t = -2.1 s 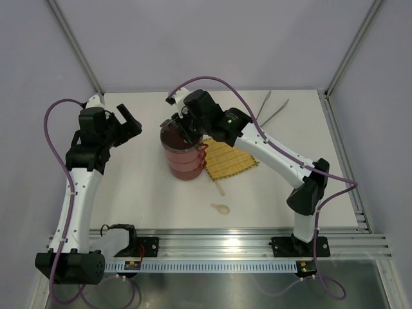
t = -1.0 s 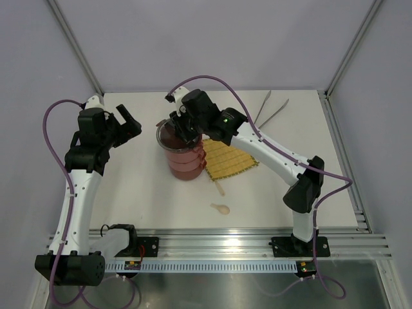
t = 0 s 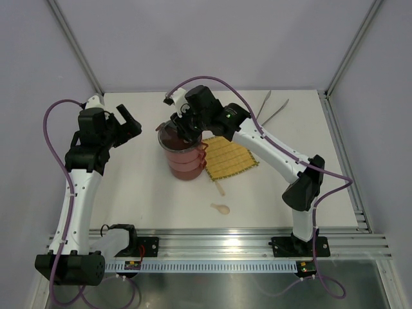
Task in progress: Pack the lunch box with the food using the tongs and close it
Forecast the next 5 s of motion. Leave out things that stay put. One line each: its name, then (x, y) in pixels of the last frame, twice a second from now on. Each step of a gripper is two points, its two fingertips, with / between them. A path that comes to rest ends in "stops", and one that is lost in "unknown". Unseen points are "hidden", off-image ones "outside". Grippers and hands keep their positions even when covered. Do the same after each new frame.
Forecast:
dark transparent lid: (178, 136) (180, 136) (180, 134) (181, 133) (181, 132) (183, 130) (186, 130) stops
robot's right gripper: (180, 135)/(183, 131) (182, 135)/(185, 131) (182, 134)/(186, 130) (182, 132)/(186, 128) (183, 131)/(187, 127) (182, 129)/(186, 126) (187, 129)/(191, 126) stops

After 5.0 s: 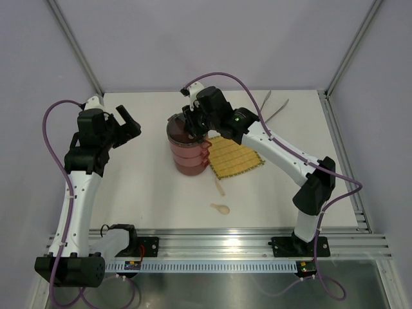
robot's left gripper: (117, 136)/(138, 125) (117, 136)/(138, 125) (128, 135)/(148, 125) (134, 137)/(153, 129) (136, 134)/(155, 128) (160, 130)/(177, 129) (161, 127)/(178, 126) (163, 112)/(181, 111) (181, 113)/(197, 112) stops
robot's right gripper: (187, 129)/(191, 126) (187, 129)/(191, 126) (186, 130)/(190, 127) (182, 129)/(188, 125) (183, 131)/(199, 122) (209, 136)/(209, 136) (209, 142)/(209, 142) (208, 143)/(208, 143) (213, 143)/(213, 143) (206, 146)/(206, 146) (211, 141)/(211, 141)

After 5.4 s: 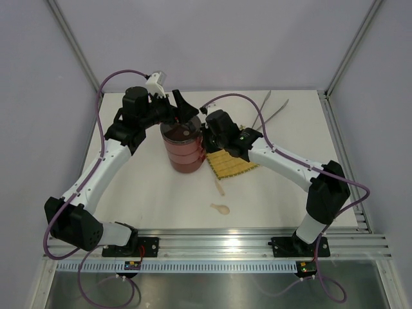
dark transparent lid: (181, 127) (181, 127) (181, 127) (182, 127) (181, 135) stops
pink stacked lunch box: (184, 145) (184, 145) (184, 145) (184, 145) (183, 153) stops
robot's left gripper: (182, 111)/(198, 111) (182, 111)/(198, 111) (155, 107)/(173, 103) (163, 116)/(177, 108) (160, 126)/(173, 119) (146, 139)/(160, 132) (145, 144)/(145, 144) (156, 151)/(156, 151) (150, 151)/(150, 151) (151, 147)/(151, 147) (163, 156)/(163, 156)
robot's right gripper: (203, 144)/(203, 144) (210, 130)/(210, 130) (212, 136)/(212, 136) (205, 148)/(205, 148) (208, 145)/(208, 145) (213, 139)/(213, 139) stops

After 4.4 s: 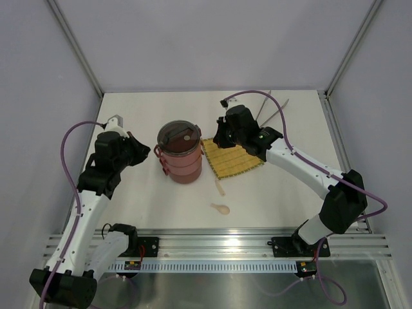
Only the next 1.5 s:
robot's left gripper: (149, 148)/(149, 148) (163, 156)/(163, 156) (151, 144)/(152, 144) (139, 150)/(160, 148)
robot's right gripper: (215, 140)/(215, 140) (214, 139)/(214, 139) (209, 140)/(229, 138) (239, 153)/(262, 153)

